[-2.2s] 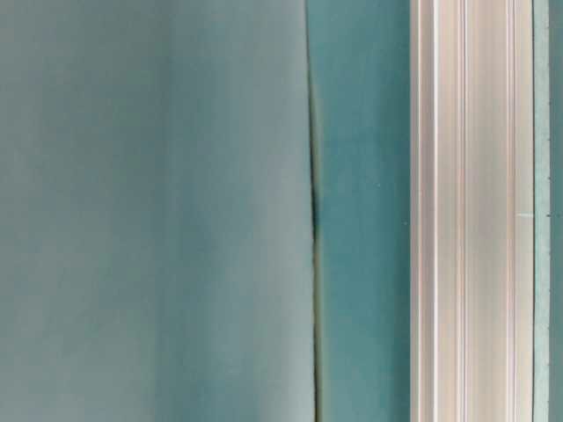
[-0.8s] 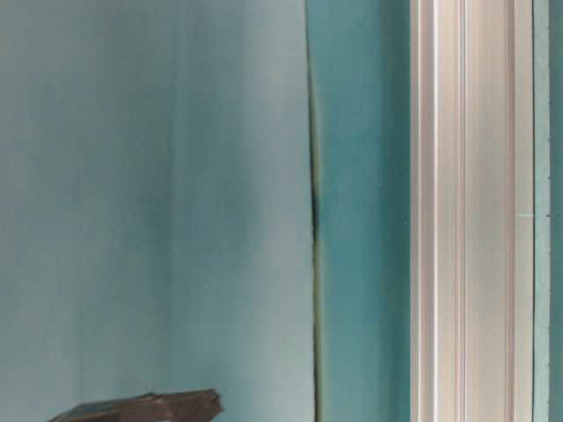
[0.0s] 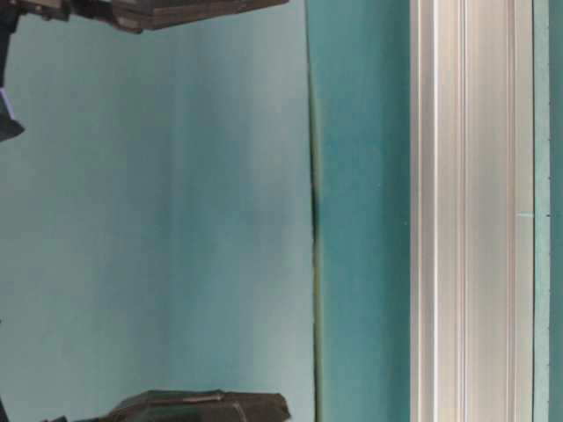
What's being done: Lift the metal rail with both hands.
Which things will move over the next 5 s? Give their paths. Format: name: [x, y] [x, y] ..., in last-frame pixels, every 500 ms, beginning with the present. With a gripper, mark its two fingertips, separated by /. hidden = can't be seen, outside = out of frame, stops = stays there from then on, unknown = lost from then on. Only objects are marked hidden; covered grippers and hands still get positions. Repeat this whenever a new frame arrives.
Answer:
silver metal rail: [472, 214] [472, 214] [472, 214] [472, 214] [472, 214] [471, 213] [468, 211] [468, 211] [422, 213] [309, 218] [239, 221]
left gripper: [291, 420]/[286, 405] [328, 420]/[299, 400] [387, 420]/[349, 399] [463, 420]/[414, 397] [512, 417]/[456, 392] [537, 406]/[482, 386] [531, 400]/[489, 387] [532, 399]/[489, 387] [484, 407]/[442, 391] [363, 419]/[326, 403] [288, 420]/[255, 411]
right gripper: [304, 0]/[289, 0] [344, 0]/[316, 6] [374, 0]/[337, 26] [438, 0]/[392, 29] [510, 0]/[458, 31] [537, 0]/[483, 32] [531, 0]/[488, 22] [531, 0]/[488, 22] [483, 0]/[442, 24] [373, 0]/[337, 26] [310, 0]/[277, 26]

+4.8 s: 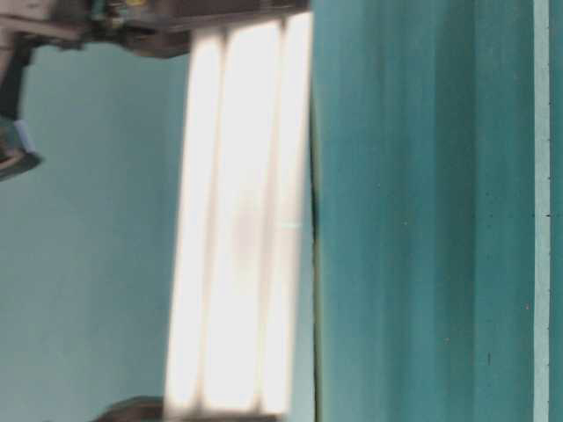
silver metal rail: [239, 221] hidden hidden hidden hidden [77, 229] [183, 232] [314, 230] [404, 222] [457, 217] [462, 215]
left gripper: [288, 420]/[255, 411] outside outside outside outside [138, 418]/[119, 398] [241, 417]/[214, 398] [371, 408]/[337, 392] [464, 396]/[426, 382] [516, 393]/[477, 380] [521, 390]/[481, 377]
right gripper: [310, 0]/[277, 26] outside outside outside outside [120, 6]/[101, 31] [227, 18]/[202, 41] [362, 22]/[329, 44] [456, 15]/[419, 37] [515, 8]/[473, 31] [522, 6]/[480, 29]

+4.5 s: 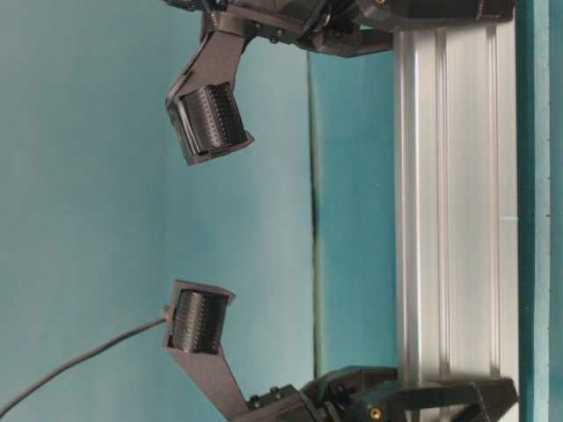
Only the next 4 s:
silver metal rail: [457, 217] [462, 215] [468, 213] stops
left gripper: [516, 393]/[477, 380] [521, 390]/[481, 377] [526, 386]/[485, 374] [528, 384]/[486, 373] [531, 382]/[485, 371] [538, 375]/[475, 363] [434, 374]/[388, 353] [242, 407]/[230, 375] [109, 418]/[103, 404]
right gripper: [515, 8]/[473, 31] [522, 6]/[480, 29] [529, 4]/[486, 28] [533, 3]/[489, 27] [535, 1]/[488, 26] [547, 0]/[482, 23] [485, 14]/[438, 42] [251, 49]/[236, 71] [127, 48]/[117, 56]

